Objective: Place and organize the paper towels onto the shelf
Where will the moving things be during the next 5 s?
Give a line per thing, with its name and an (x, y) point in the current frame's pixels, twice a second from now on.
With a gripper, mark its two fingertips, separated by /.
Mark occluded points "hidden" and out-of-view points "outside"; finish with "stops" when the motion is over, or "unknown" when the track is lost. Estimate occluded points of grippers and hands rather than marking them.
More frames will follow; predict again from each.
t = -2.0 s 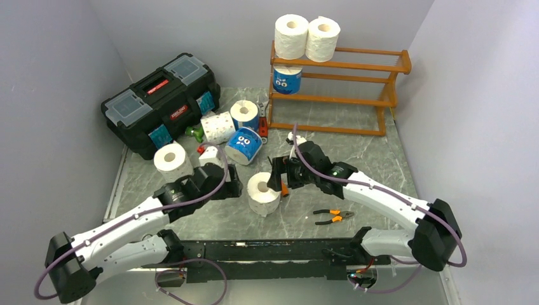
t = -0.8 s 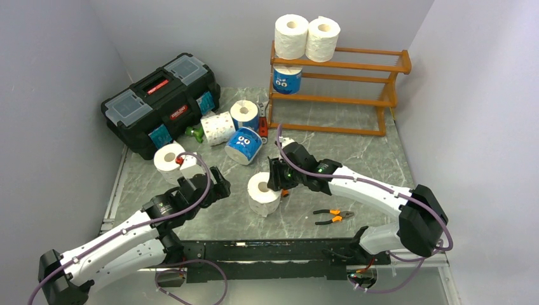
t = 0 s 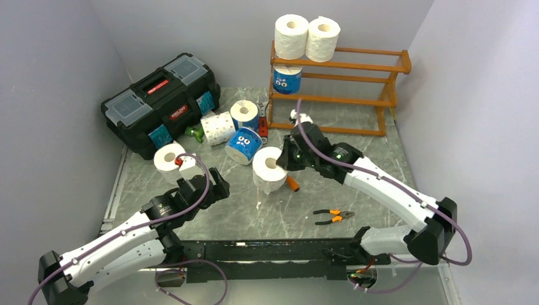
white dotted paper roll: (269, 169) (294, 152) (307, 137) (302, 129) (299, 124) (296, 119) (293, 117) (291, 115) (289, 113) stops
robot's right gripper: (281, 161)/(283, 161) (319, 145)/(321, 147) (320, 136)/(322, 139) (313, 128)/(315, 130) (310, 121)/(311, 123) (307, 118)/(309, 120) (304, 114)/(306, 116) (302, 112)/(303, 114) (299, 110)/(301, 114) (293, 103)/(299, 113) (295, 107)/(302, 118)

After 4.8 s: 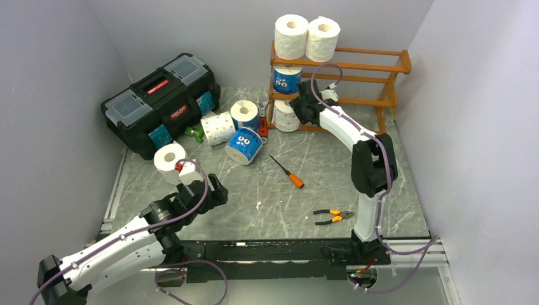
robot's right gripper: (293, 106)/(299, 116) (295, 100)/(309, 115) (296, 121)/(312, 127) (290, 132)/(305, 133) (287, 133)/(302, 132) (286, 125)/(299, 125) (286, 122)/(295, 122) (284, 118)/(293, 119) (282, 116)/(291, 117) stops

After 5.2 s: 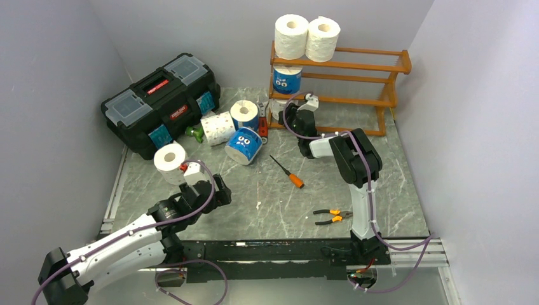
robot's left gripper: (207, 196)/(229, 190) (207, 196)/(229, 190) (207, 196)/(229, 190) (206, 195)/(228, 189) (203, 190)/(226, 184) (173, 170)/(195, 156) (149, 189)/(165, 167) (154, 185)/(168, 164) (152, 177)/(165, 155) (155, 174)/(166, 155) (157, 174)/(166, 158)
robot's right gripper: (280, 113)/(290, 116) (279, 113)/(290, 116) (280, 118)/(293, 122) (286, 112)/(300, 119) (294, 152)/(309, 159) (291, 171)/(304, 175) stops

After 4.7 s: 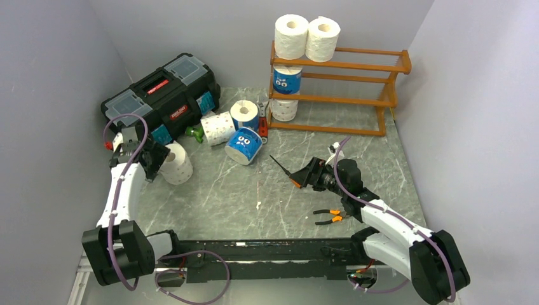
white dotted paper roll: (174, 163) (174, 163) (174, 164) (174, 166) (190, 154) (240, 164) (268, 187) (272, 190) stops
robot's left gripper: (156, 173)/(166, 155) (158, 174)/(167, 159) (160, 173)/(167, 161) (161, 171)/(165, 164) (176, 155)/(182, 150) (226, 163)/(233, 162) (254, 180)/(261, 181) (260, 179)/(267, 181) (251, 176)/(271, 180) (221, 183)/(243, 181) (208, 191)/(228, 183)
robot's right gripper: (291, 175)/(303, 178) (291, 175)/(303, 178) (290, 175)/(303, 178) (291, 175)/(303, 178) (294, 171)/(307, 174) (303, 166)/(319, 170) (304, 164)/(323, 171) (304, 163)/(322, 169) (303, 163)/(322, 168) (277, 178)/(296, 177) (278, 186)/(298, 187)

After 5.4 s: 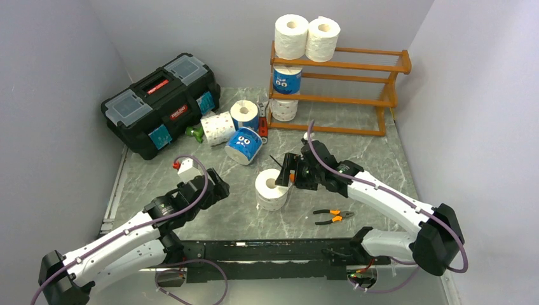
white dotted paper roll: (272, 190) (272, 190) (272, 190) (272, 190) (274, 187) (287, 169) (300, 151) (309, 133) (313, 121) (311, 119) (312, 117)
robot's left gripper: (208, 193)/(227, 185) (208, 195)/(227, 186) (208, 197)/(227, 188) (208, 198)/(227, 189) (209, 198)/(228, 189) (208, 199)/(227, 190) (208, 199)/(226, 190) (206, 199)/(225, 190) (201, 200)/(221, 191) stops
robot's right gripper: (276, 182)/(296, 185) (276, 182)/(294, 185) (275, 181)/(291, 183) (275, 182)/(286, 183) (277, 182)/(285, 183) (282, 167)/(290, 168) (310, 146)/(316, 150) (322, 130)/(327, 136) (319, 117)/(324, 123) (318, 115)/(323, 120) (320, 112)/(324, 118)

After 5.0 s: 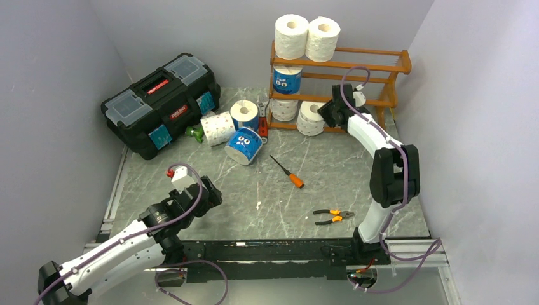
robot's right gripper: (320, 112)/(324, 118) (320, 110)/(324, 116) (320, 109)/(324, 115) (318, 105)/(325, 115) (321, 104)/(329, 114) (310, 120)/(323, 126) (314, 132)/(329, 139) (312, 127)/(325, 132) (310, 128)/(315, 131) (308, 124)/(311, 126) (310, 119)/(313, 121)

